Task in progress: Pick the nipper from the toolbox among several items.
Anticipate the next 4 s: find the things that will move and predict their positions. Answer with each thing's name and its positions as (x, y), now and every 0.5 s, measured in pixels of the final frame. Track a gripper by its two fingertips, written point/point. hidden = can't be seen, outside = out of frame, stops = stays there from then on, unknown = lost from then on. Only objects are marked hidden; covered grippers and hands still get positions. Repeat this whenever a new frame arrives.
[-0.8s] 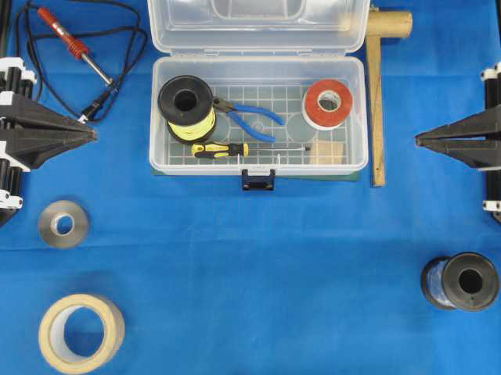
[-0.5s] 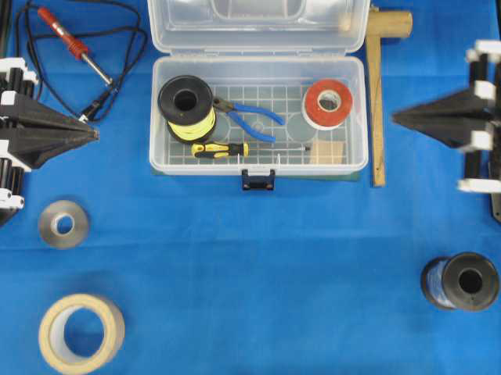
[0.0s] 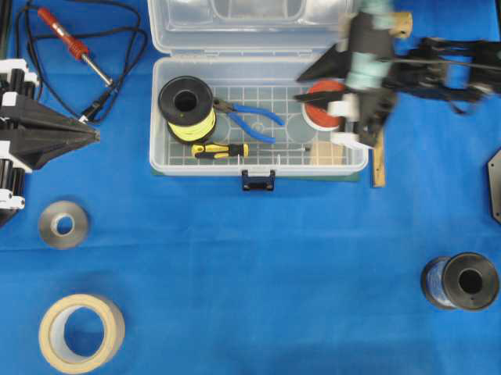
blue-handled nipper pliers: (246, 117) (246, 117) (245, 116) (248, 118) (253, 150) (249, 255) (249, 258) stops
robot's right gripper: (298, 102)/(303, 74) (258, 116)/(267, 81) (257, 114)/(261, 101) (257, 100)/(260, 89) (277, 152)/(277, 139) (270, 255)/(269, 242) (270, 259)/(270, 248) (276, 270)/(273, 218) (351, 222)/(346, 162)

